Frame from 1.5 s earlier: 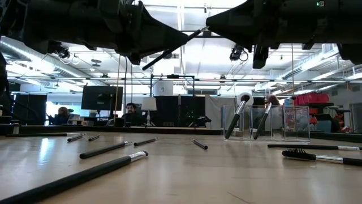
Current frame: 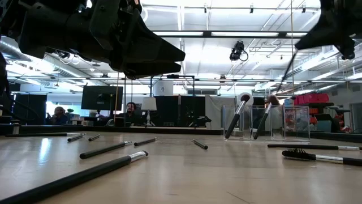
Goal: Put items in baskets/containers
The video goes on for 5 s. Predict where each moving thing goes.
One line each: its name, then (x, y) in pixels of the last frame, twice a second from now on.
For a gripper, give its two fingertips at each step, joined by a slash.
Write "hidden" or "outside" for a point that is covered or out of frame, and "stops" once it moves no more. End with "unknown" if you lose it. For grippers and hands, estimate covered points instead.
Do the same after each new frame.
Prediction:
black makeup brush with silver ferrule: (289, 66) (289, 81) (289, 95) (290, 106) (291, 111) (292, 114) (292, 117) stops
slim black makeup brush: (94, 138) (94, 138) (94, 138) (94, 138) (94, 138) (94, 138) (94, 138) (94, 138) (94, 138) (94, 137) (100, 132)
fine-tipped black makeup brush: (76, 138) (76, 138) (76, 138) (76, 138) (76, 138) (76, 138) (76, 138) (76, 138) (74, 138) (68, 137) (66, 137)
robot's left gripper: (180, 68)/(183, 57) (180, 70)/(183, 59) (179, 71)/(182, 61) (179, 73)/(182, 64) (178, 75)/(181, 65) (169, 82)/(178, 71) (91, 114)/(99, 109) (90, 119)/(102, 118) (94, 138)/(107, 139) (104, 140)/(105, 140) (113, 139)/(114, 139)
robot's right gripper: (297, 47)/(297, 47) (301, 69)/(301, 69) (293, 77)/(294, 78) (288, 87)/(288, 88) (288, 86)/(296, 88) (265, 32)/(266, 45) (257, 14)/(250, 32) (247, 33)/(241, 49) stops

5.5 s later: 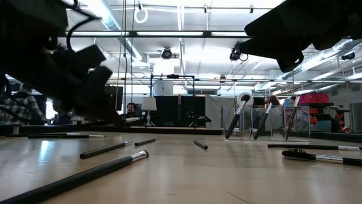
black makeup brush with silver ferrule: (292, 118) (292, 118) (292, 118) (292, 118) (292, 118) (291, 118) (285, 118) (279, 117) stops
slim black makeup brush: (111, 122) (161, 39) (161, 19) (160, 11) (192, 22) (258, 50) (270, 79) (282, 109) (285, 114) stops
clear three-compartment organizer: (266, 123) (266, 123) (266, 123) (266, 123) (266, 123) (265, 123) (259, 123) (253, 123) stops
robot's left gripper: (119, 120)/(120, 119) (164, 36)/(165, 35) (176, 3)/(177, 1) (177, 1)/outside (176, 13)/(177, 4) (175, 50)/(179, 31) (175, 50)/(179, 34) (175, 50)/(179, 34) (175, 50)/(179, 34) (175, 51)/(179, 34) (161, 75)/(169, 64)
robot's right gripper: (247, 33)/(241, 49) (237, 43)/(236, 58) (206, 9)/(206, 27) outside outside (282, 33)/(282, 34) (299, 79)/(300, 80) (291, 96)/(293, 98) (286, 87)/(294, 93) (285, 56)/(285, 63) (293, 60)/(293, 62)

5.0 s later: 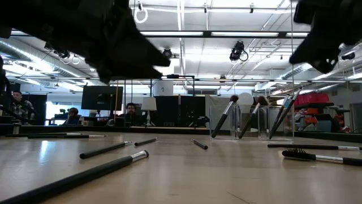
fine-tipped black makeup brush: (66, 137) (66, 137) (66, 137) (66, 137) (72, 131) (98, 90) (156, 31) (169, 26) (200, 39) (242, 73) (275, 104)
robot's left gripper: (161, 75)/(169, 64) (87, 105)/(87, 113) (78, 120)/(80, 123) (74, 139)/(75, 141) (77, 137)/(77, 137) (112, 84)/(112, 84) (168, 26)/(168, 25) (193, 19)/(193, 18) (193, 23)/(194, 18) (191, 45)/(195, 28) (192, 46)/(195, 31)
robot's right gripper: (293, 60)/(293, 62) (321, 18)/(318, 21) (280, 46)/(279, 47) (265, 43)/(264, 44) (265, 41)/(264, 43) (253, 70)/(252, 73) (195, 32)/(198, 50) (196, 6)/(197, 18) (218, 21)/(218, 22) (290, 52)/(290, 52) (278, 85)/(279, 85)

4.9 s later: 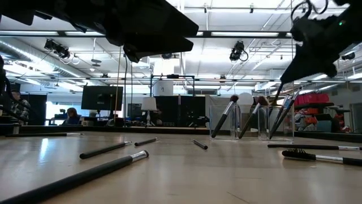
slim black makeup brush: (286, 114) (275, 114) stops
fine-tipped black makeup brush: (275, 101) (274, 114) stops
long thin black makeup brush: (45, 135) (45, 135) (45, 135) (45, 135) (46, 135) (49, 135) (47, 136) (74, 115) (96, 84) (115, 51) (134, 18)
robot's left gripper: (192, 46)/(195, 31) (192, 46)/(196, 31) (168, 49)/(171, 34) (80, 92)/(86, 94) (53, 129)/(66, 135) (66, 141)/(69, 141) (74, 137)/(74, 137) (99, 116)/(99, 116) (151, 48)/(151, 47) (168, 10)/(167, 8) (168, 8)/(167, 5)
robot's right gripper: (282, 80)/(282, 81) (276, 90)/(279, 93) (270, 37)/(271, 48) outside/(265, 13) (266, 13)/(256, 32) (265, 6)/(255, 26) (265, 6)/(255, 27) (266, 12)/(256, 32) (254, 58)/(247, 70) (183, 22)/(185, 35) outside/(184, 12)

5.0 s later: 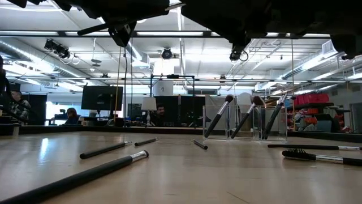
long thin black makeup brush: (134, 18) (132, 16) (177, 32) (225, 57) (247, 82) (243, 103) (251, 112) stops
small black makeup brush: (147, 142) (147, 142) (147, 142) (147, 142) (147, 142) (147, 142) (147, 142) (147, 142) (159, 141) (167, 141) (168, 141)
robot's left gripper: (168, 8)/(167, 5) (168, 8)/(167, 4) (169, 12)/(167, 2) (169, 27)/(166, 2) (168, 29)/(166, 6) (168, 30)/(165, 7) (163, 39)/(161, 19) (109, 109)/(113, 100) (114, 147)/(124, 155) (95, 149)/(100, 157) (110, 158)/(113, 163)
robot's right gripper: outside/(184, 12) (182, 0)/(182, 4) (191, 18)/(191, 18) (270, 24)/(270, 24) (258, 62)/(258, 62) (249, 77)/(250, 78) (246, 56)/(249, 61) outside outside outside outside

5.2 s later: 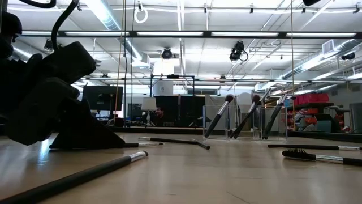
black eyeshadow brush: (106, 146) (107, 130) (158, 48) (180, 8) (179, 2) (227, 31) (226, 72) (218, 102) (222, 110) stops
robot's left gripper: (108, 163)/(109, 164) (122, 132)/(122, 132) (179, 38)/(180, 36) outside outside (195, 39)/(198, 24) (191, 59)/(196, 40) (191, 59)/(195, 42) (191, 59)/(195, 41) (162, 99)/(176, 93) (156, 134)/(167, 132)
robot's right gripper: outside (279, 36)/(272, 45) (239, 67)/(235, 82) outside/(207, 14) outside (242, 4)/(242, 5) (237, 61)/(237, 61) (220, 88)/(221, 89) (219, 84)/(224, 89) (240, 13)/(238, 23) (340, 41)/(321, 53)

